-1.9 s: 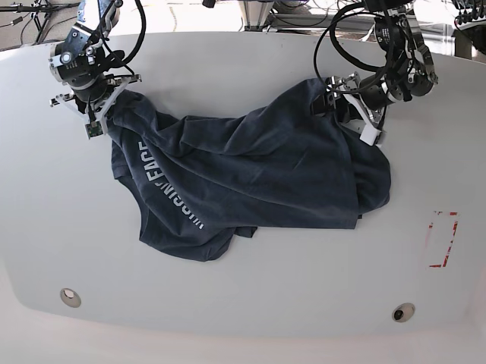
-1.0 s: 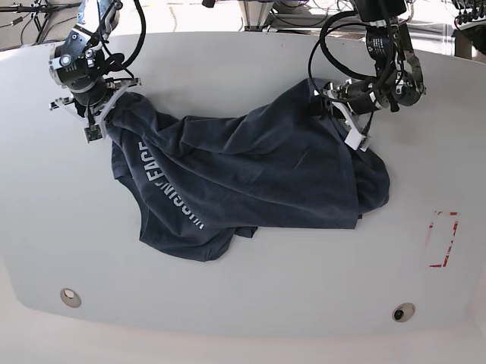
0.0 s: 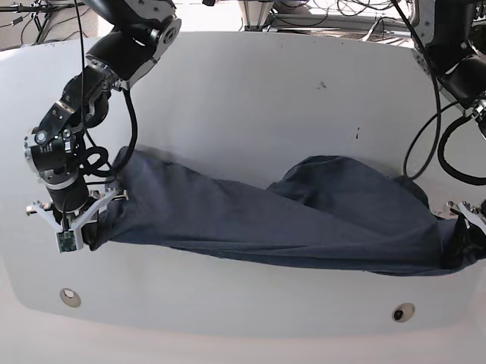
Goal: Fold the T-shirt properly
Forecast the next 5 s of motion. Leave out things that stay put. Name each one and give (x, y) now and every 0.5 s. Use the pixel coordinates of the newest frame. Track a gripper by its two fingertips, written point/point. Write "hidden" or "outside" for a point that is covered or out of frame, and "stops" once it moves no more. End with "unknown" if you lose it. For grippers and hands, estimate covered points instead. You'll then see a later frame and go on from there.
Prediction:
navy T-shirt with white lettering: (286, 217) (283, 270) (278, 312) (266, 318) (249, 295) (251, 254) (267, 202) (278, 171) (283, 132) (280, 119) (279, 122)
robot's left gripper: (447, 271)/(447, 271) (484, 357)/(483, 357) outside outside outside (424, 297)/(423, 296) (410, 196)/(409, 196) (421, 133)/(421, 133) (428, 80)/(427, 80) (428, 72)/(427, 72) (430, 76)/(429, 75)
robot's right gripper: (88, 237)/(86, 237) (84, 317)/(82, 318) outside outside outside (31, 280)/(28, 281) (59, 187)/(57, 187) (82, 126)/(80, 127) (99, 74)/(97, 75) (103, 64)/(101, 65) (104, 66)/(102, 66)

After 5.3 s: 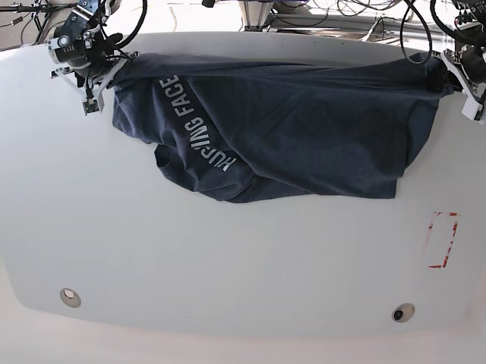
navy T-shirt with white lettering: (278, 126) (271, 175) (264, 225) (257, 275) (236, 315) (237, 343) (222, 288) (232, 243) (261, 205) (278, 167) (279, 135)
robot's left gripper: (432, 96)/(432, 96) (450, 201)/(449, 201) (456, 295)/(455, 294) (470, 359)/(469, 359) outside outside outside (428, 293)/(427, 292) (418, 198)/(417, 198) (430, 131)/(429, 131) (426, 89)/(426, 88)
robot's right gripper: (103, 79)/(101, 79) (86, 159)/(84, 159) (50, 242)/(48, 243) (26, 316)/(24, 317) outside outside outside (19, 255)/(17, 256) (52, 177)/(50, 178) (77, 118)/(75, 119) (93, 83)/(91, 83)

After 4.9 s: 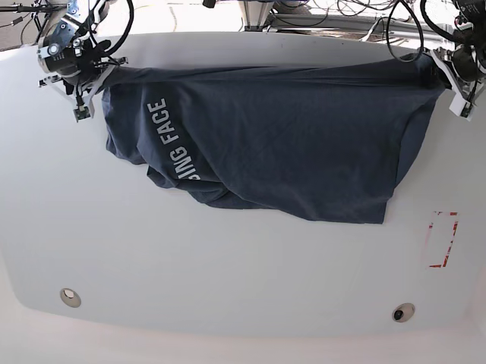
navy T-shirt with white lettering: (279, 136) (278, 129) (289, 126) (294, 121) (295, 120) (295, 120) (296, 120) (296, 120) (293, 121) (285, 126) (278, 132)
robot's left gripper: (427, 92)/(426, 92) (427, 87)/(426, 87) (430, 87)/(429, 86) (433, 88)/(432, 88) (433, 88)/(432, 88) (433, 88)/(432, 88) (436, 93)/(435, 93) (430, 95)/(430, 95) (427, 99)/(427, 98) (430, 108)/(429, 108) (441, 151)/(440, 150)
robot's right gripper: (91, 88)/(89, 88) (95, 75)/(94, 76) (101, 71)/(84, 74) (104, 80)/(62, 78) (126, 94)/(90, 90) (141, 99)/(107, 94) (155, 104)/(121, 101) (151, 104)/(125, 102) (140, 101)/(139, 101) (125, 102)/(124, 102) (115, 121)/(114, 121)

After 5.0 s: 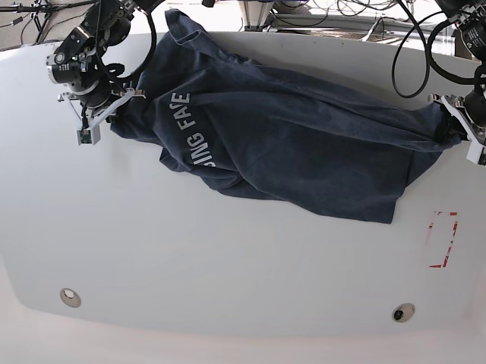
navy T-shirt with white lettering: (278, 130) (282, 165) (289, 215) (283, 276) (272, 308) (267, 312) (272, 262) (276, 212) (277, 168) (281, 133) (284, 123)
robot's left gripper: (439, 147)/(438, 147) (453, 206)/(452, 206) (464, 268)/(463, 268) outside outside outside (473, 305)/(472, 305) (449, 213)/(448, 213) (446, 136)/(446, 136) (448, 95)/(447, 95) (447, 85)/(446, 84)
robot's right gripper: (116, 118)/(115, 118) (90, 167)/(89, 167) (73, 227)/(72, 227) (51, 302)/(50, 302) outside outside (36, 270)/(35, 270) (59, 185)/(58, 185) (88, 127)/(87, 127) (101, 95)/(100, 95) (109, 80)/(108, 80)

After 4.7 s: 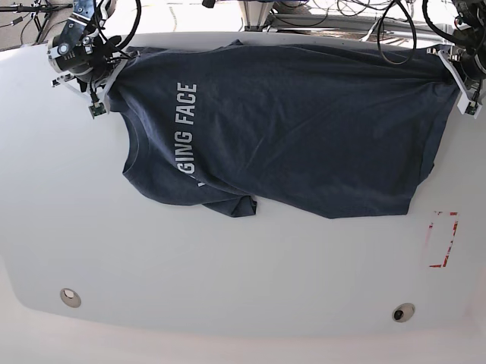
robot's left gripper: (447, 87)/(446, 87) (451, 85)/(444, 82) (459, 101)/(438, 93) (465, 143)/(442, 136) (475, 182)/(451, 177) (474, 185)/(451, 180) (465, 188)/(445, 186) (446, 215)/(429, 218) (424, 212)/(408, 220) (410, 204)/(393, 210) (387, 205)/(378, 208)
robot's right gripper: (106, 84)/(106, 84) (115, 75)/(102, 79) (126, 93)/(86, 102) (110, 154)/(70, 156) (142, 183)/(104, 182) (163, 184)/(128, 184) (165, 184)/(143, 183) (154, 181)/(152, 181) (152, 184)/(149, 183) (151, 178)/(149, 178) (151, 178)/(149, 178)

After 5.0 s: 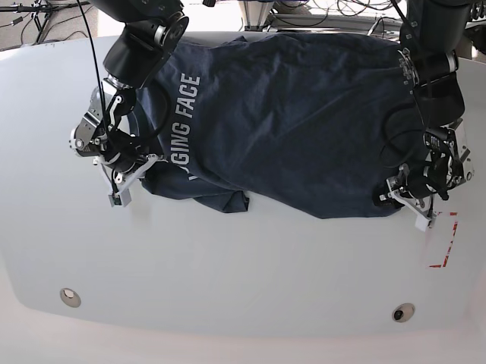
navy T-shirt with white lettering: (283, 120) (279, 122) (280, 134) (280, 184) (279, 268) (281, 350) (280, 349) (279, 319) (281, 312) (281, 345) (271, 358)
robot's left gripper: (387, 205)/(378, 208) (380, 206)/(379, 206) (410, 226)/(409, 226) (427, 262)/(426, 262) (452, 329)/(451, 330) outside outside outside outside outside outside
robot's right gripper: (151, 178)/(149, 178) (142, 185)/(140, 185) (127, 184)/(125, 184) (114, 231)/(111, 231) (86, 311)/(83, 312) outside outside outside outside outside outside

